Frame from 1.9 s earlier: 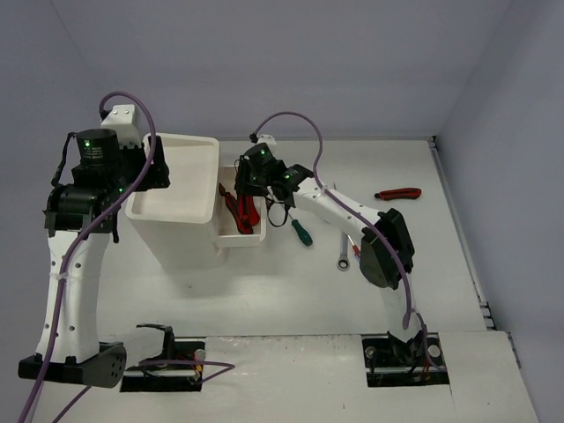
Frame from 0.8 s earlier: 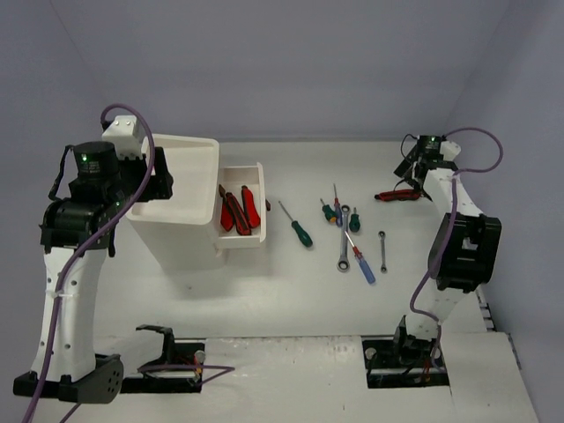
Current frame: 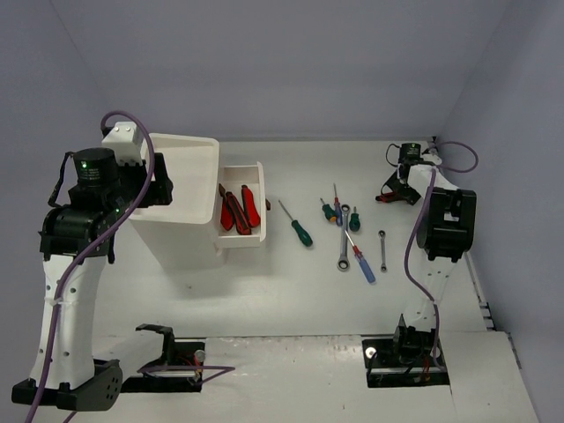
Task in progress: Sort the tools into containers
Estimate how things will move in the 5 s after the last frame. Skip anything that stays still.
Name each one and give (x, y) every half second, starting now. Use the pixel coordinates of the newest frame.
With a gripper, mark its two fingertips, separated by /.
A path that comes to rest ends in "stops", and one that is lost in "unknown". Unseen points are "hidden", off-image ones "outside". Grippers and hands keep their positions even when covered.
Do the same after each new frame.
red and black utility knife: (238, 213) (238, 213) (238, 213) (238, 213) (238, 213) (238, 213) (236, 213) (226, 210) hidden hidden hidden
red and black utility knife: (398, 194) (394, 194) (282, 164) (236, 190) (233, 195) (234, 197) (232, 196) (226, 195) hidden hidden hidden
white drawer with brown handle: (241, 206) (241, 206) (241, 206) (241, 206) (241, 206) (241, 206) (240, 206) (226, 203) (202, 204) (198, 204) (197, 204)
robot's left gripper: (136, 184)/(171, 183) (137, 182)/(171, 181) (135, 175)/(169, 174) (129, 174)/(164, 173) (120, 168)/(153, 166) (135, 169)/(143, 169) (136, 169)/(144, 169) (131, 168)/(138, 168) stops
robot's right gripper: (395, 191)/(408, 202) (389, 192)/(397, 197) (276, 160)/(287, 161) (231, 189)/(250, 187) (273, 166)/(291, 166) (291, 189)/(304, 188) (264, 208)/(275, 206) (248, 207)/(258, 207) (221, 215)/(231, 214) (218, 210)/(227, 209) (230, 183)/(240, 181)

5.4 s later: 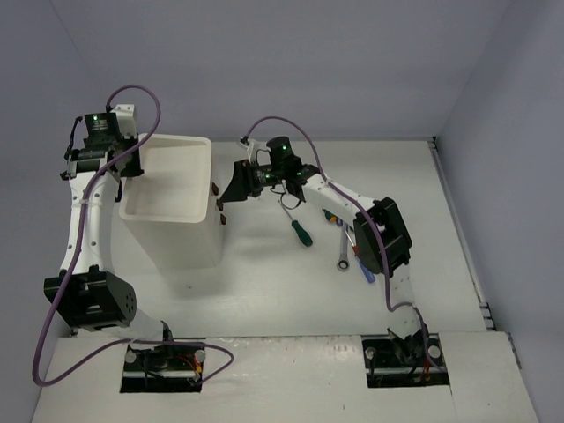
white drawer with brown handle: (190, 188) (190, 188) (190, 188) (199, 187) (225, 186) (234, 186) stops
long green screwdriver: (297, 226) (297, 226) (297, 226) (297, 226) (297, 226) (297, 226) (297, 226) (297, 226) (300, 223) (294, 173) (261, 155)
robot's left gripper: (131, 168)/(139, 168) (132, 168)/(139, 168) (132, 168)/(140, 168) (132, 168)/(140, 168) (134, 168)/(142, 168) (136, 167)/(143, 167) (129, 162)/(156, 163) (99, 149)/(137, 145) (117, 174)/(155, 172) (117, 172)/(155, 171) (114, 166)/(153, 164)
robot's right gripper: (221, 200)/(229, 196) (214, 193)/(219, 188) (214, 195)/(216, 193) (217, 191)/(218, 190) (255, 184)/(256, 184) (263, 185)/(264, 185) (284, 174)/(296, 172) (291, 223)/(307, 217) (301, 231)/(310, 228) (304, 211)/(313, 209) (253, 156)/(263, 157)

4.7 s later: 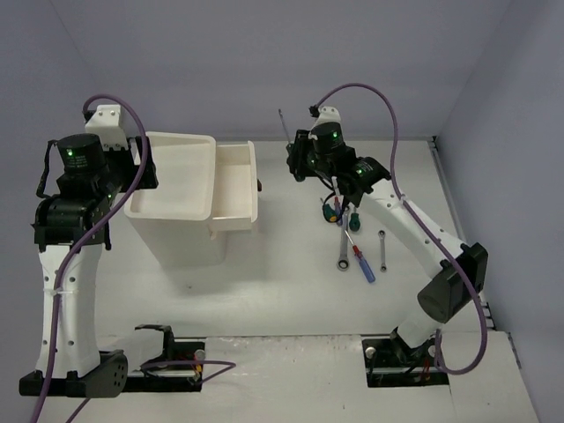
long green screwdriver: (292, 150) (243, 164) (233, 190) (230, 193) (229, 193) (229, 193) (229, 193) (224, 193) (216, 192) stops
stubby green screwdriver with orange cap: (329, 211) (329, 211) hidden (329, 211) (328, 211) (322, 198) (313, 179) hidden (230, 180) (231, 180) (239, 185)
robot's right gripper: (288, 161)/(299, 162) (237, 178)/(247, 180) (229, 167)/(257, 170) (324, 175)/(345, 175) (318, 210)/(335, 207) (320, 213)/(329, 211) (269, 157)/(280, 155) (227, 183)/(247, 182) (303, 151)/(326, 153) (336, 194)/(352, 196) (335, 209)/(343, 210)

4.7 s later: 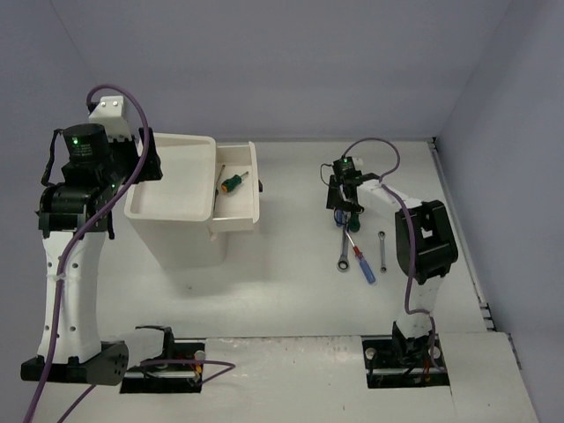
stubby green screwdriver with orange cap: (234, 182) (244, 187) stops
small blue and red screwdriver: (339, 206) (338, 206) (322, 187) (274, 170) (230, 177) (229, 188) (237, 191) stops
stubby green screwdriver: (354, 221) (354, 221) (354, 221) (354, 221) hidden (354, 221) (354, 221) (333, 214) (286, 197) (239, 181) (225, 191)
robot's right gripper: (334, 206)/(348, 208) (335, 212)/(341, 212) (327, 207)/(333, 207) (262, 156)/(269, 157) (225, 180)/(245, 181) (334, 157)/(355, 162) (348, 210)/(366, 214) (352, 219)/(361, 222) (331, 180)/(340, 182) (237, 168)/(247, 168) (238, 175)/(261, 173)

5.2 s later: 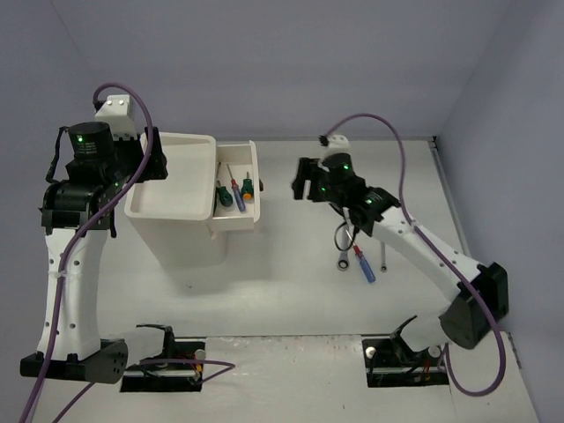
white drawer with brown handle: (234, 186) (234, 186) (234, 186) (234, 186) (234, 186) (234, 186) (234, 186) (234, 187) (227, 185) (222, 186) (217, 188)
stubby green screwdriver with orange cap: (247, 188) (247, 188) (247, 188) (247, 188) (247, 188) (247, 188) (247, 188) (246, 188) (240, 186) (235, 188) (229, 192)
small blue and red screwdriver: (236, 190) (236, 190) (236, 190) (236, 190) (236, 191) (238, 193) (238, 194) (237, 195) (231, 193) (225, 195) (219, 199)
stubby green screwdriver: (224, 195) (224, 195) (224, 195) (224, 195) (224, 195) (222, 192) (221, 191) (220, 192) (215, 190) (211, 190) (209, 191)
large blue and red screwdriver: (361, 259) (361, 259) (362, 258) (326, 227) (242, 159) (236, 185) (234, 190) (233, 191) (227, 190) (221, 191) (215, 194)
robot's left gripper: (128, 160)/(164, 158) (131, 157)/(167, 156) (132, 157)/(169, 156) (132, 157)/(169, 156) (132, 157)/(169, 156) (126, 160)/(162, 160) (111, 169)/(139, 166) (131, 168)/(138, 168) (130, 165)/(137, 165) stops
robot's right gripper: (291, 184)/(315, 183) (352, 246)/(374, 251) (357, 258)/(368, 261) (349, 218)/(356, 220) (239, 158)/(245, 159) (233, 157)/(254, 158) (290, 161)/(306, 163) (262, 185)/(274, 184) (251, 185)/(264, 184) (250, 185)/(262, 185) (243, 189)/(255, 189)

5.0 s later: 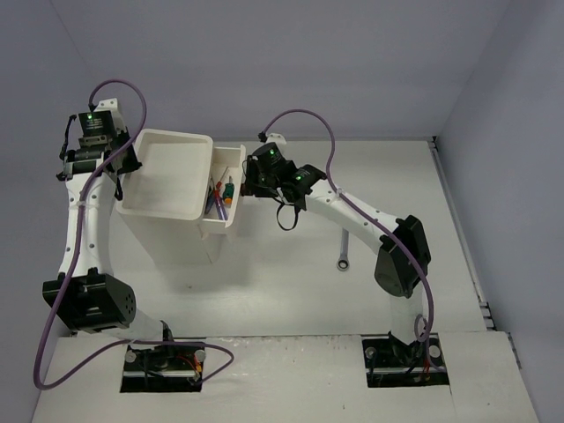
white drawer with brown handle: (217, 189) (202, 185) (191, 184) stops
stubby green screwdriver with orange cap: (228, 192) (213, 189) hidden hidden hidden hidden hidden hidden hidden hidden hidden
large blue and red screwdriver: (214, 194) (203, 190) hidden hidden hidden hidden hidden hidden hidden hidden hidden
small silver wrench: hidden hidden hidden hidden (382, 251) (382, 251) (379, 246) (347, 205) (296, 190) (286, 189) (275, 189)
robot's left gripper: (130, 164)/(137, 163) (131, 164)/(138, 162) (134, 162)/(141, 161) (129, 161)/(155, 156) (125, 151)/(158, 146) (142, 157)/(174, 154) (155, 158)/(187, 156) (207, 165)/(236, 169) (259, 166)/(285, 173) (264, 169)/(286, 171) (276, 166)/(280, 167)
robot's right gripper: (243, 189)/(255, 190) (230, 187)/(241, 186) (214, 187)/(227, 185) (282, 182)/(299, 181) (379, 232)/(391, 236) (380, 247)/(389, 250) (380, 245)/(384, 246) (351, 209)/(355, 210) (292, 186)/(296, 185) (281, 185)/(284, 183) (272, 183)/(276, 182)

